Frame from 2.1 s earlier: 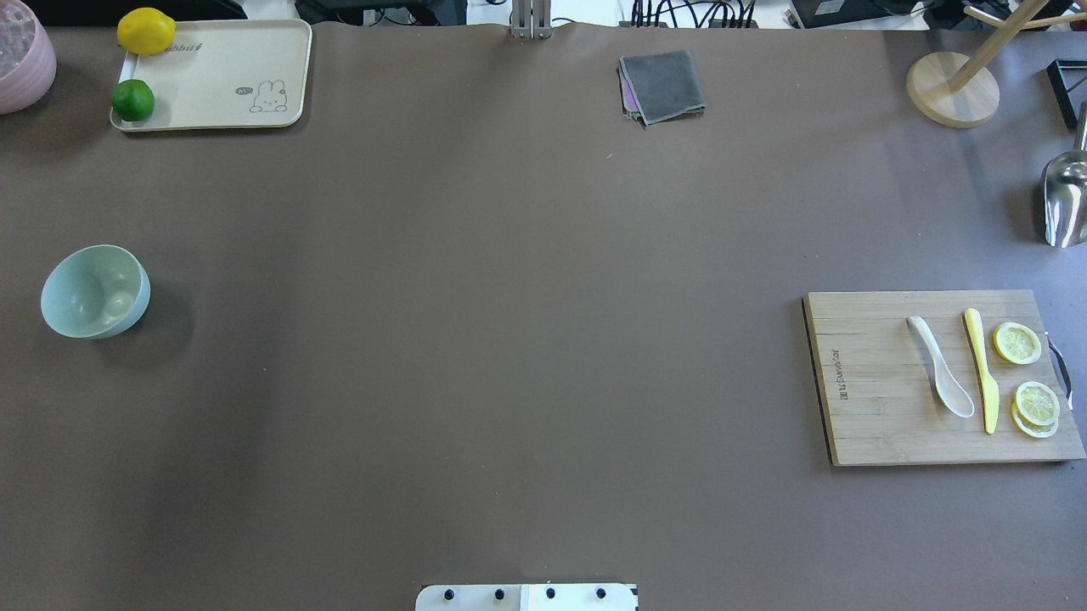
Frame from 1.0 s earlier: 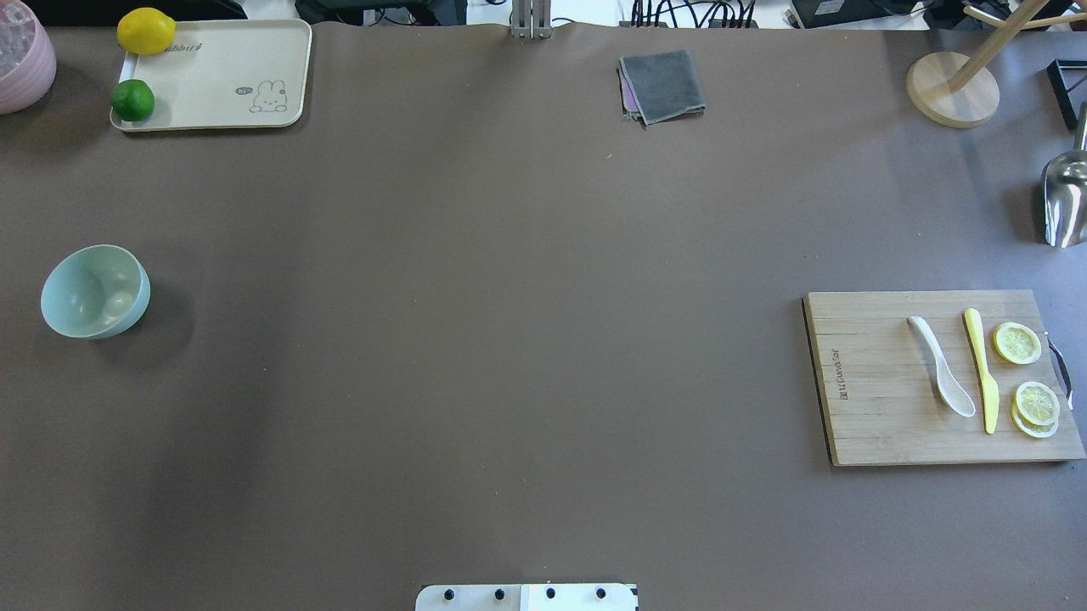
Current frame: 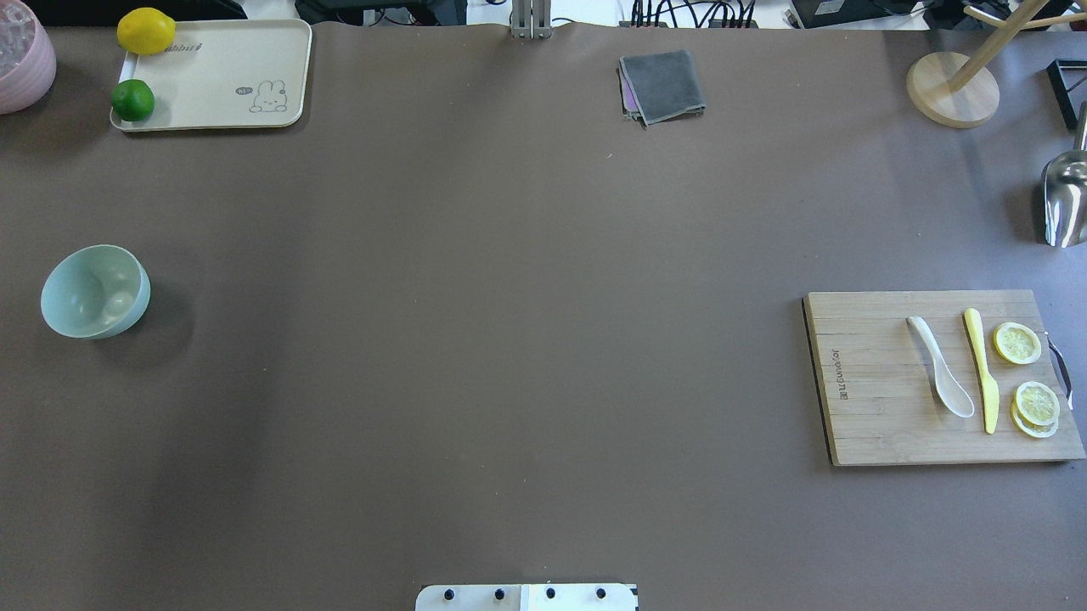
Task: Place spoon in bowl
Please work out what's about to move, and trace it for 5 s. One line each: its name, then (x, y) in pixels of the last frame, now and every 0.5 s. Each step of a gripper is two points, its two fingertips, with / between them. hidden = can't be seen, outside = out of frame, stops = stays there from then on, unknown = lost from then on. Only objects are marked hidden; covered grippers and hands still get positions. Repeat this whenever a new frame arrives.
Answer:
robot's left gripper: outside outside outside outside outside outside outside outside/(6, 234) (10, 262)/(57, 263) (33, 288)/(79, 291) (54, 295)/(79, 296)

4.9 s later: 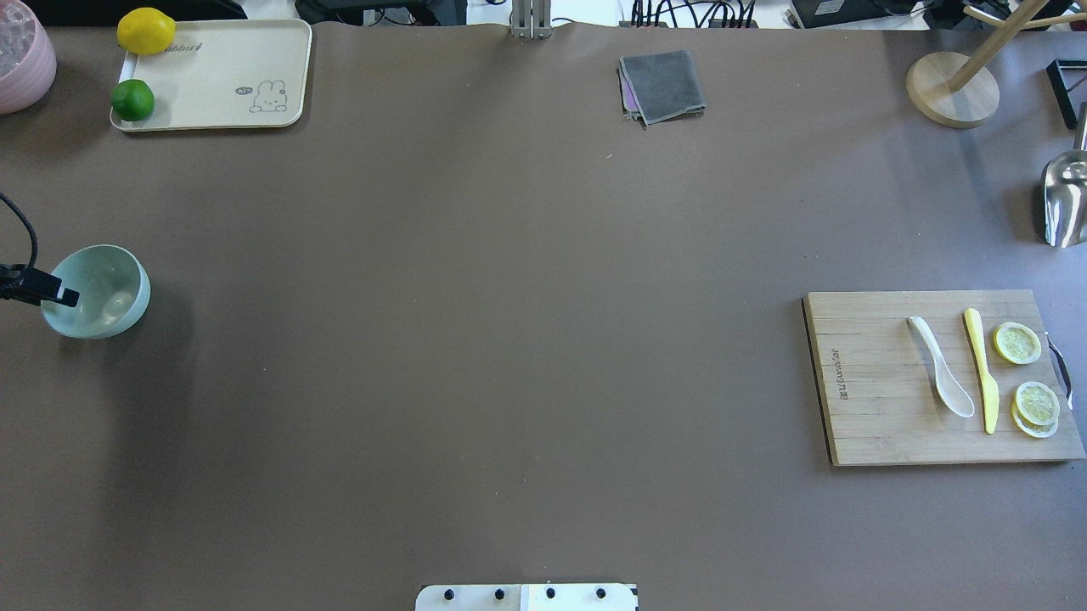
light green bowl: (95, 292) (100, 249) (143, 151) (346, 160) (525, 234) (520, 248) (514, 262) stops
robot's left gripper: (43, 295)/(79, 296) (77, 292)/(79, 292) (113, 177)/(115, 176) (334, 185)/(337, 184) (475, 247)/(478, 247) (476, 274)/(478, 274) (452, 275)/(480, 271) (360, 196)/(426, 193) (277, 123)/(345, 125) (272, 116)/(339, 119) (274, 115)/(341, 117)
robot's right gripper: outside outside outside outside (1081, 177)/outside (1073, 176)/outside (1048, 174)/outside (949, 185)/(1005, 197) (903, 289)/(961, 292) (894, 335)/(951, 333) (900, 339)/(936, 338)

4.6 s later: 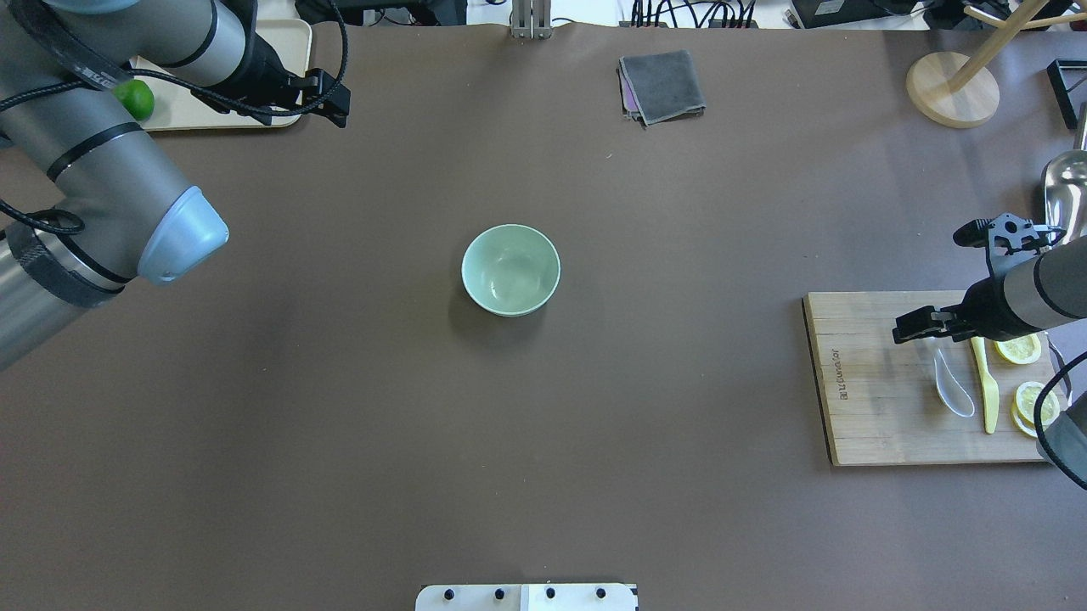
white soup spoon: (944, 372) (941, 373) (931, 360) (902, 313) (840, 264) (693, 220) (542, 241) (518, 268) (516, 266) (518, 259) (515, 256)
robot's left gripper: (272, 116)/(339, 118) (274, 115)/(342, 117) (276, 113)/(343, 115) (277, 114)/(344, 116) (274, 120)/(341, 121) (237, 115)/(304, 116) (206, 108)/(274, 106) (193, 112)/(261, 110) (189, 117)/(255, 115) (190, 116)/(256, 114) (183, 104)/(250, 101)
robot's right gripper: (894, 336)/(950, 334) (901, 339)/(934, 338) (908, 337)/(915, 337) (903, 303)/(907, 304) (820, 218)/(825, 220) (693, 172)/(697, 175) (552, 193)/(556, 196) (519, 232)/(524, 235) (529, 221)/(534, 223) (514, 209)/(538, 222) (533, 185)/(589, 210)

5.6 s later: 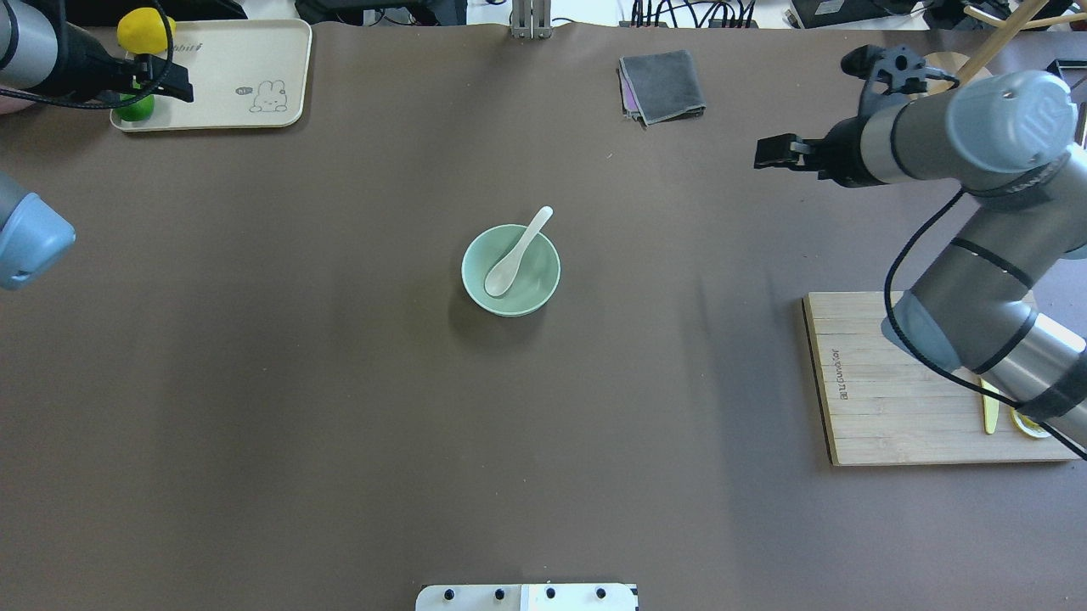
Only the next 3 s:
robot's left gripper: (118, 92)/(186, 90) outside/(38, 61) outside outside outside outside outside
robot's right gripper: (760, 158)/(819, 168) (957, 139)/(1022, 145) outside outside outside stops

